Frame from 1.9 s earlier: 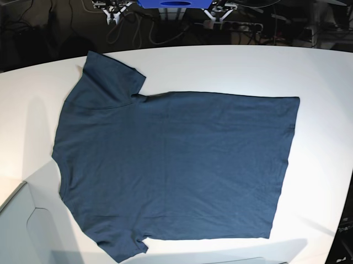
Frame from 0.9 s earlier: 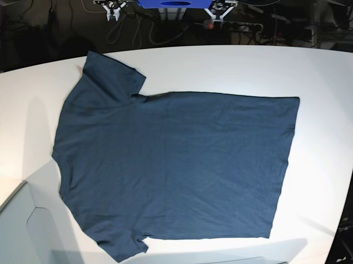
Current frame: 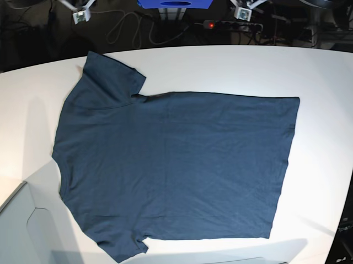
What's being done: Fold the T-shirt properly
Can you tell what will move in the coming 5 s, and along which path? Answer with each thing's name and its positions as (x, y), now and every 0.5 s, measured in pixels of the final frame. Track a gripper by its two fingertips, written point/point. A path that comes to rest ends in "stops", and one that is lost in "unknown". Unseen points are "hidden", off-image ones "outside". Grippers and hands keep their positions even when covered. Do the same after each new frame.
dark blue T-shirt: (165, 159) (165, 159) (165, 159) (165, 159) (165, 159) (165, 158) (167, 154) (168, 152) (165, 142) (167, 136) (168, 144)
robot's left gripper: (240, 13)/(240, 13) (273, 56)/(263, 55) (317, 85)/(306, 90) (310, 100)/(300, 106) (298, 103)/(291, 106) (294, 97)/(293, 98) (296, 89)/(295, 89) (296, 85)/(296, 85) (294, 77)/(293, 77) (304, 70)/(303, 70) (306, 85)/(305, 85)
robot's right gripper: (84, 13)/(84, 13) (78, 53)/(77, 53) (90, 56)/(71, 60) (91, 58)/(71, 62) (91, 58)/(72, 62) (91, 64)/(71, 68) (92, 71)/(73, 73) (91, 71)/(90, 71) (72, 65)/(71, 66) (71, 58)/(70, 58) (64, 84)/(63, 84)

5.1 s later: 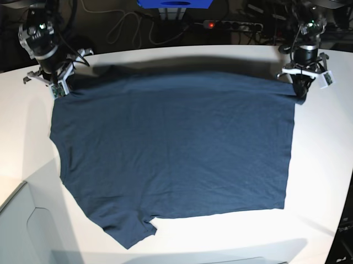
dark blue T-shirt: (168, 146) (169, 160) (171, 163) (172, 166) stops
robot's left gripper: (307, 90)/(306, 91) (307, 110)/(306, 110) (306, 126)/(306, 126) (311, 135)/(310, 135) (306, 141)/(306, 141) (307, 146)/(303, 149) (313, 132)/(300, 140) (306, 118)/(294, 127) (298, 120)/(295, 122) stops
robot's right gripper: (65, 94)/(65, 94) (71, 136)/(71, 136) (77, 161)/(76, 161) (75, 169)/(74, 169) (76, 170)/(76, 170) (77, 168)/(73, 169) (84, 160)/(66, 165) (85, 142)/(67, 148) (60, 142)/(42, 144) (63, 127)/(47, 128) (54, 130)/(52, 130)

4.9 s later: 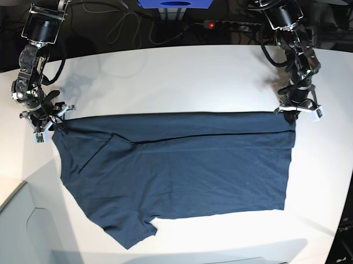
dark blue T-shirt: (170, 167) (171, 170) (170, 175) (169, 182) (168, 169) (168, 148) (167, 134) (170, 120) (170, 118) stops
robot's left gripper: (297, 120)/(296, 120) (299, 121)/(299, 122) (309, 152)/(308, 152) (310, 153)/(310, 153) (303, 123)/(302, 124) (298, 99)/(297, 99) (298, 79)/(298, 79) (300, 62)/(299, 62) (299, 58)/(298, 58) (304, 54)/(294, 59) (332, 74)/(322, 81)
robot's right gripper: (57, 130)/(48, 130) (52, 133)/(51, 133) (51, 183)/(49, 183) (51, 177)/(50, 177) (59, 143)/(58, 143) (55, 106)/(54, 106) (55, 88)/(54, 89) (51, 80)/(50, 81) (57, 74)/(48, 78) (54, 77)/(44, 82) (31, 94)/(20, 96)

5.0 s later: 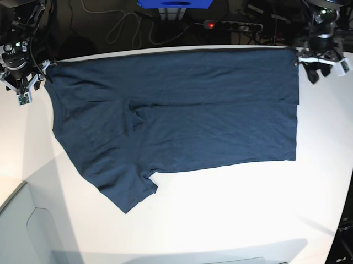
dark blue T-shirt: (170, 117) (170, 117) (170, 117) (170, 117) (170, 117) (170, 117) (170, 117) (170, 117) (169, 117) (173, 108) (170, 98)
robot's left gripper: (332, 74)/(322, 81) (333, 137)/(323, 143) (304, 161)/(293, 165) (299, 161)/(294, 163) (296, 161)/(295, 161) (296, 159)/(295, 159) (296, 159)/(295, 159) (296, 158)/(295, 158) (297, 160)/(296, 161) (313, 159)/(313, 159) (314, 136)/(313, 136)
robot's right gripper: (31, 94)/(20, 96) (55, 120)/(44, 123) (55, 117)/(43, 120) (54, 126)/(42, 128) (66, 177)/(55, 178) (89, 182)/(79, 182) (83, 180)/(74, 180) (79, 178)/(78, 178) (75, 180)/(74, 180) (59, 168)/(58, 168) (56, 146)/(55, 146)

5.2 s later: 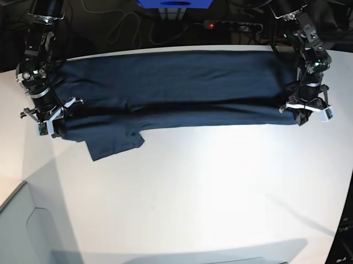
robot's left gripper: (307, 123)/(306, 123) (306, 122)/(305, 122) (304, 117)/(303, 117) (303, 118)/(302, 118) (302, 119)/(302, 119) (303, 120)/(302, 121) (310, 133)/(309, 133) (311, 126)/(310, 127) (305, 113)/(304, 113) (305, 110)/(305, 110) (306, 106)/(305, 106)
robot's right gripper: (57, 137)/(56, 137) (63, 127)/(49, 129) (69, 146)/(48, 150) (88, 156)/(70, 160) (96, 154)/(89, 156) (78, 173)/(77, 174) (68, 143)/(67, 143) (78, 108)/(77, 108) (78, 94)/(77, 94) (76, 87)/(75, 88) (64, 87)/(63, 87)

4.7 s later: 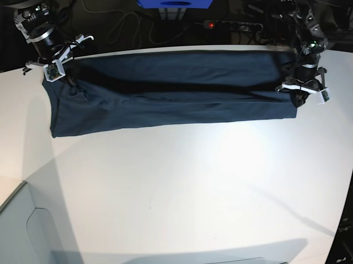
robot's left gripper: (305, 106)/(304, 106) (305, 104)/(304, 105) (303, 101)/(302, 101) (301, 97)/(300, 97) (300, 97)/(300, 98) (305, 94)/(298, 98) (311, 92)/(304, 95) (311, 92)/(304, 95) (305, 85)/(298, 89) (301, 88)/(296, 91) (299, 94)/(297, 95)
robot's right gripper: (67, 88)/(66, 89) (69, 85)/(68, 85) (73, 92)/(72, 92) (64, 98)/(64, 98) (70, 98)/(53, 102) (69, 101)/(52, 105) (69, 100)/(53, 105) (70, 100)/(53, 104) (70, 100)/(53, 104) (75, 101)/(58, 106) (74, 102)/(58, 106)

